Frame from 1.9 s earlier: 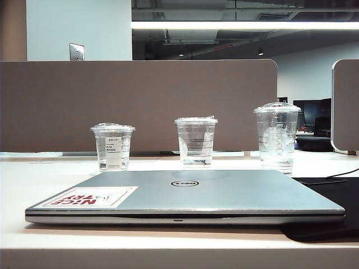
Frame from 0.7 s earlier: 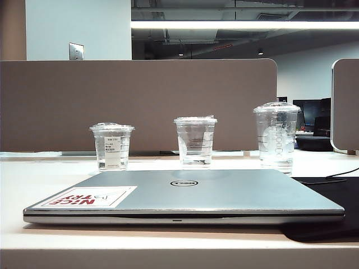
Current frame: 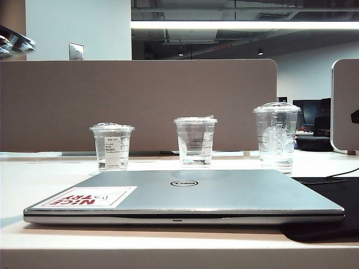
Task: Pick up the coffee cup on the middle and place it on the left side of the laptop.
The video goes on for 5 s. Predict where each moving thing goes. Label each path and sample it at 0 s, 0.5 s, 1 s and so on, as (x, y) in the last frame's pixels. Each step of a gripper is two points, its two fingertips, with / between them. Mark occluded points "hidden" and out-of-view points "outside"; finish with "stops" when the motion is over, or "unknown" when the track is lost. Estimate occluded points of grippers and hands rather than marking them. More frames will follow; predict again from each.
medium clear plastic cup with flat lid: (196, 142) (196, 142) (196, 142) (196, 142) (196, 142) (196, 142) (196, 142) (196, 142) (197, 142) (198, 142) (197, 120)
robot's left gripper: (34, 44)/(34, 43) (113, 73)/(114, 72) (165, 135)/(173, 133) (163, 143)/(190, 140) (172, 161)/(200, 157) (180, 162)/(206, 159) (186, 162)/(212, 159) (187, 157)/(213, 154) (193, 158)/(219, 154) (194, 158)/(217, 154) (194, 133)/(215, 128)

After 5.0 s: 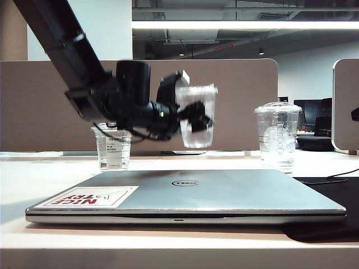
medium clear plastic cup with flat lid: (196, 116) (185, 77) (110, 72) (72, 105) (45, 127) (38, 145) (43, 155) stops
robot's left gripper: (194, 128)/(215, 123) (181, 94)/(202, 88) (105, 92)/(131, 87) (64, 133)/(95, 131) (26, 147)/(60, 144) (35, 164)/(67, 160) (38, 170)/(72, 166) (30, 178)/(69, 173) (9, 159)/(49, 154) (22, 137)/(53, 127) (31, 128)/(32, 127)
robot's right gripper: outside outside (351, 114)/(351, 114) (322, 111)/(322, 111) (322, 117)/(322, 117) (321, 121)/(321, 121) (321, 124)/(321, 124) (321, 124)/(321, 124) (321, 123)/(321, 123) (326, 115)/(326, 115) (350, 97)/(350, 97)

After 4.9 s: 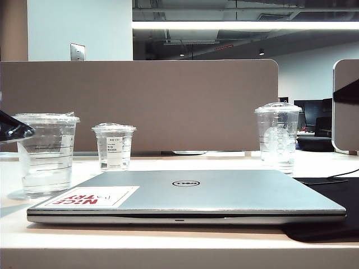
robot's left gripper: (33, 130)/(35, 129) outside outside outside outside outside outside outside outside stops
robot's right gripper: (346, 98)/(346, 98) outside outside outside outside outside stops

